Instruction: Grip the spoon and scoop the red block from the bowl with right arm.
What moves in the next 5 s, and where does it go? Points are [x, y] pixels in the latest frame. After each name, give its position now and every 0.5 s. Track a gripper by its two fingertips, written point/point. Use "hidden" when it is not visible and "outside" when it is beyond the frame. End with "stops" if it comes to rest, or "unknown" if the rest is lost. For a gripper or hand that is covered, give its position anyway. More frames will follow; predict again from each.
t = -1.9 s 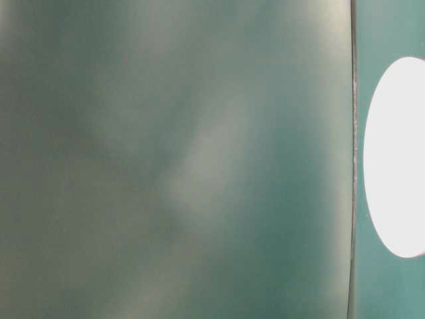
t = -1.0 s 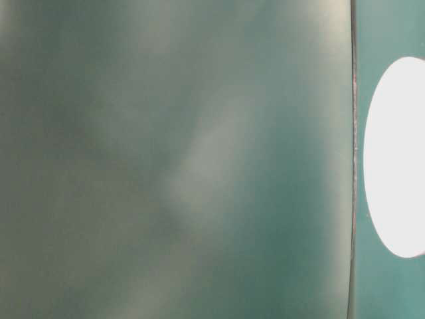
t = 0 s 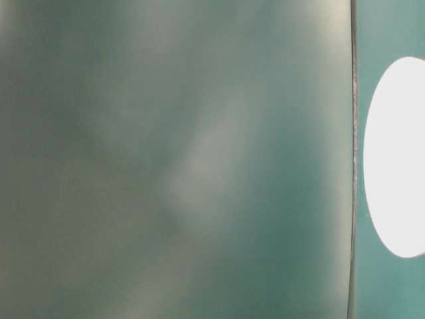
red plastic spoon: hidden hidden hidden [387, 18] [314, 55] [347, 69] [379, 84] [402, 92] [405, 97] [409, 95] [411, 102]
black robot gripper: outside outside outside outside outside outside outside [355, 66]/[352, 76] [362, 71]/[358, 81] [366, 72]/[362, 82] [371, 80]/[368, 90]

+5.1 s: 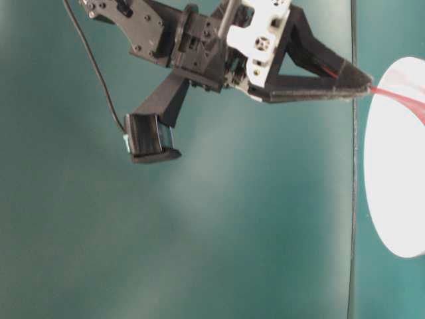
red plastic spoon: [411, 104] [395, 143] [378, 181] [347, 179] [316, 175] [286, 160] [249, 143] [220, 134] [201, 128] [202, 124] [215, 126]
small red-orange block: hidden hidden [396, 231] [358, 223] [320, 215] [285, 192] [244, 172] [214, 163] [196, 155] [197, 152] [210, 154]
black robot gripper: [372, 82]/[369, 91] [350, 113]/[346, 121] [328, 144]/[324, 152] [304, 135]/[300, 141] [280, 124]/[276, 129] [259, 101]/[254, 105] [227, 82]/[222, 86] [198, 72]/[193, 77] [178, 63]/[173, 68] [178, 59]/[171, 64] [188, 61]/[182, 67]

